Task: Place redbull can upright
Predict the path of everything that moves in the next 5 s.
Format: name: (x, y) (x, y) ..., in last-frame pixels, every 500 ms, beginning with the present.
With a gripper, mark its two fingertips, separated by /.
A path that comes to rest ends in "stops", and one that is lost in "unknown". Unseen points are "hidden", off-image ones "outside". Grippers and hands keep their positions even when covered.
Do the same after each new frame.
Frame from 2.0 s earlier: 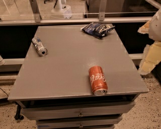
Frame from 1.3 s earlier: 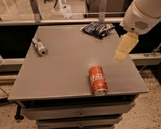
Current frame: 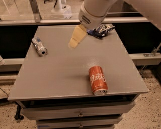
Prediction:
robot gripper with yellow fingers: (71, 48)/(87, 22) (60, 45)/(82, 22) (48, 42)/(76, 22) (32, 40)/(63, 25) (24, 41)/(54, 28) (25, 46)/(54, 34) (25, 51)/(54, 39) (26, 52)/(54, 39) (28, 53)/(54, 38) (30, 54)/(54, 38) (34, 52)/(54, 39)

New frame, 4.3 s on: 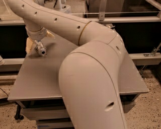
blue and silver Red Bull can: (39, 46) (40, 46) (41, 45) (43, 43) (44, 42) (43, 40) (43, 40) (45, 40) (48, 39) (50, 39) (51, 38)
robot gripper with yellow fingers: (28, 54)/(54, 38) (33, 53)/(54, 39) (37, 51)/(53, 40) (41, 49)/(53, 41) (41, 46)/(52, 40) (40, 45)/(52, 39) (39, 44)/(52, 39) (41, 44)/(53, 40) (43, 41)/(55, 42) (43, 40)/(56, 42) (44, 39)/(57, 42)

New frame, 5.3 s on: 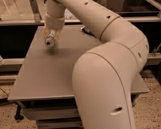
blue and silver Red Bull can: (52, 39) (56, 39) (59, 39) (56, 38) (50, 36) (50, 34) (60, 36) (66, 40) (67, 41) (69, 40) (73, 37)
robot gripper with yellow fingers: (45, 39)/(57, 42) (49, 38)/(59, 42) (52, 37)/(61, 43) (49, 36)/(58, 41) (43, 34)/(52, 40) (43, 34)/(53, 39) (53, 37)/(63, 42) (58, 40)/(68, 46) (59, 40)/(68, 48) (62, 38)/(70, 48) (67, 33)/(73, 45)

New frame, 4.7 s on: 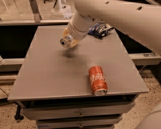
blue and silver Red Bull can: (70, 39) (74, 36) (75, 33) (74, 31) (74, 30) (73, 29) (71, 27) (68, 31) (66, 37) (66, 42) (68, 42)
robot gripper with yellow fingers: (63, 37)/(71, 47) (68, 31)/(74, 44) (70, 28)/(74, 41) (70, 25)/(72, 39) (70, 24)/(71, 38) (70, 22)/(71, 37) (70, 18)/(70, 34) (66, 22)/(67, 36) (65, 28)/(65, 42) (65, 32)/(66, 46) (68, 32)/(68, 46)

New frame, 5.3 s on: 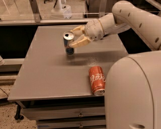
blue and silver Red Bull can: (69, 43) (70, 45) (71, 47) (71, 47) (72, 46) (74, 44) (74, 43) (74, 43) (73, 44) (72, 45) (70, 46)
robot gripper with yellow fingers: (69, 32)/(70, 46) (70, 35)/(71, 48) (71, 37)/(73, 50) (70, 37)/(73, 50) (71, 36)/(73, 49) (73, 34)/(74, 47) (75, 32)/(75, 45) (75, 32)/(74, 45) (74, 33)/(73, 45) (73, 34)/(72, 46) (72, 35)/(71, 46)

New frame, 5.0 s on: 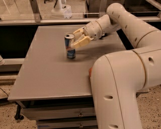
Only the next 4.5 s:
blue and silver Red Bull can: (70, 46) (70, 46) (70, 46) (70, 46) (72, 46) (76, 48) (78, 50) stops
robot gripper with yellow fingers: (72, 35)/(71, 46) (72, 35)/(71, 46) (72, 35)/(71, 46) (72, 35)/(71, 46) (74, 35)/(74, 47) (74, 36)/(78, 51) (70, 37)/(84, 56) (71, 33)/(88, 60) (79, 34)/(95, 63) (98, 38)/(114, 69)

